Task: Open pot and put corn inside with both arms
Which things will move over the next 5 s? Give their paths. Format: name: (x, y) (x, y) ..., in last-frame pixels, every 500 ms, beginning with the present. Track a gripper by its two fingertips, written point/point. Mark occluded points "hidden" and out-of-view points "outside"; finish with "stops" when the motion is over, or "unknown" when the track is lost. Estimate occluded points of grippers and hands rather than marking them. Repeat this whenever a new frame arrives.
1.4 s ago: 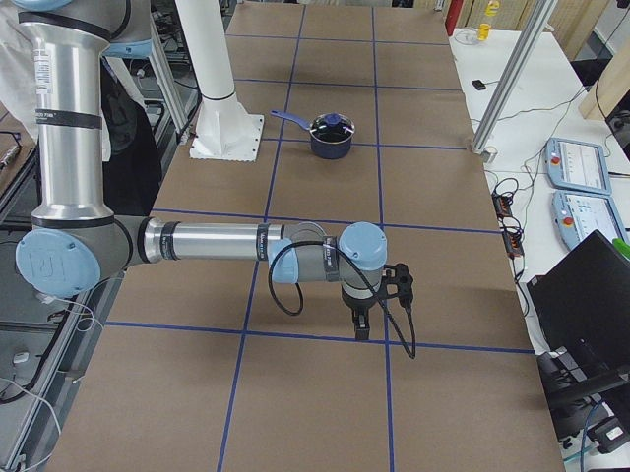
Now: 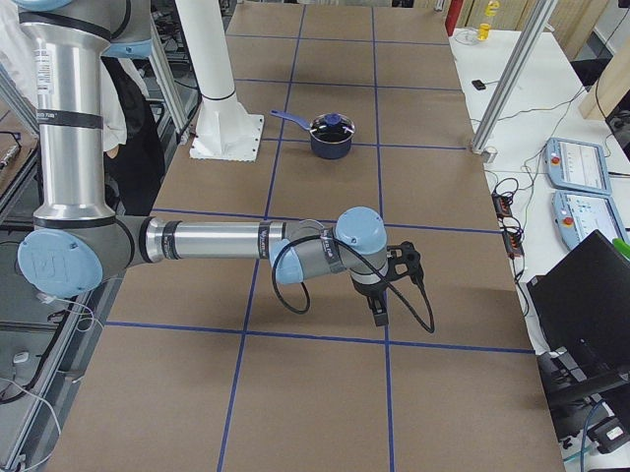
robot's left gripper: outside outside outside/(378, 2) (381, 28)/(381, 34) (367, 65)/(369, 75) (348, 98)/(349, 111) (335, 111)/(335, 125) (332, 113)/(332, 128) (330, 115)/(330, 129) stops
robot's right gripper: (370, 285)/(380, 318) (378, 278)/(390, 310) (391, 249)/(398, 281) (390, 238)/(394, 268) (389, 238)/(393, 268) stops

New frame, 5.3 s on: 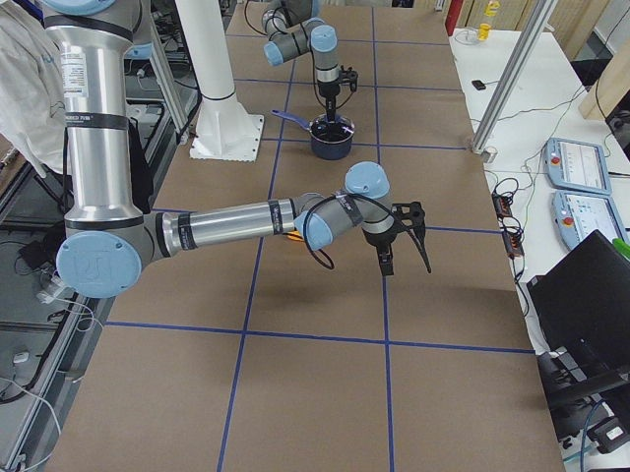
glass lid with blue knob: (332, 126) (336, 101) (340, 76) (345, 52) (348, 35) (344, 37) (337, 42) (333, 46) (335, 48) stops
robot's left gripper: (332, 119)/(332, 129) (328, 99)/(326, 108) (337, 67)/(332, 76) (348, 45)/(342, 53) (351, 25)/(344, 33) (349, 36)/(342, 41) (338, 37)/(331, 42) (334, 40)/(328, 45) (338, 44)/(332, 49) (344, 42)/(335, 49) (357, 11)/(350, 20)
robot's right gripper: (386, 242)/(389, 271) (386, 242)/(390, 271) (385, 241)/(389, 270) (380, 231)/(382, 259) (376, 230)/(378, 257) (376, 231)/(378, 257) (376, 231)/(378, 258) (376, 232)/(378, 258) (376, 232)/(378, 258) (375, 228)/(377, 254) (358, 211)/(360, 237)

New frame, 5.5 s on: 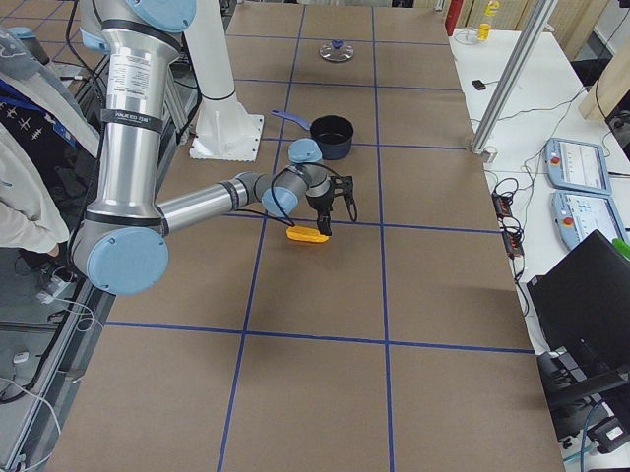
yellow corn cob: (307, 235) (307, 235) (307, 235) (310, 231) (319, 217) (327, 190) (336, 141) (336, 129) (332, 142) stops
robot's right gripper: (331, 212)/(330, 234) (314, 218)/(312, 239) (307, 231)/(305, 252) (311, 231)/(309, 249) (312, 228)/(311, 237) (342, 183)/(341, 191) (348, 129)/(347, 136) (341, 117)/(340, 124) (347, 107)/(345, 123) (390, 129)/(393, 147) (416, 201)/(427, 224)

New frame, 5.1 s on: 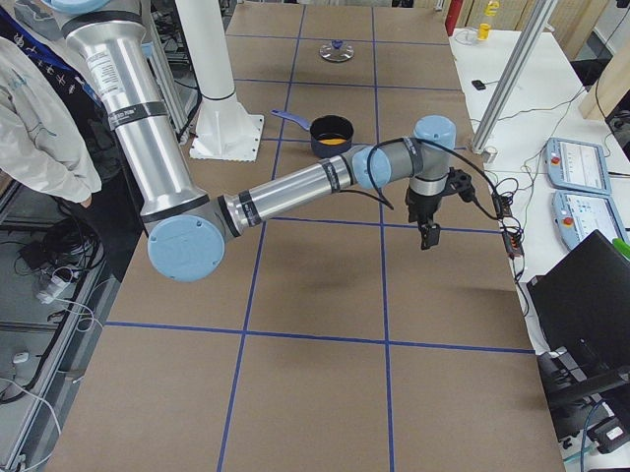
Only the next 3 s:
robot's right gripper: (411, 223)/(423, 248) (379, 279)/(386, 310) (374, 284)/(379, 316) stops

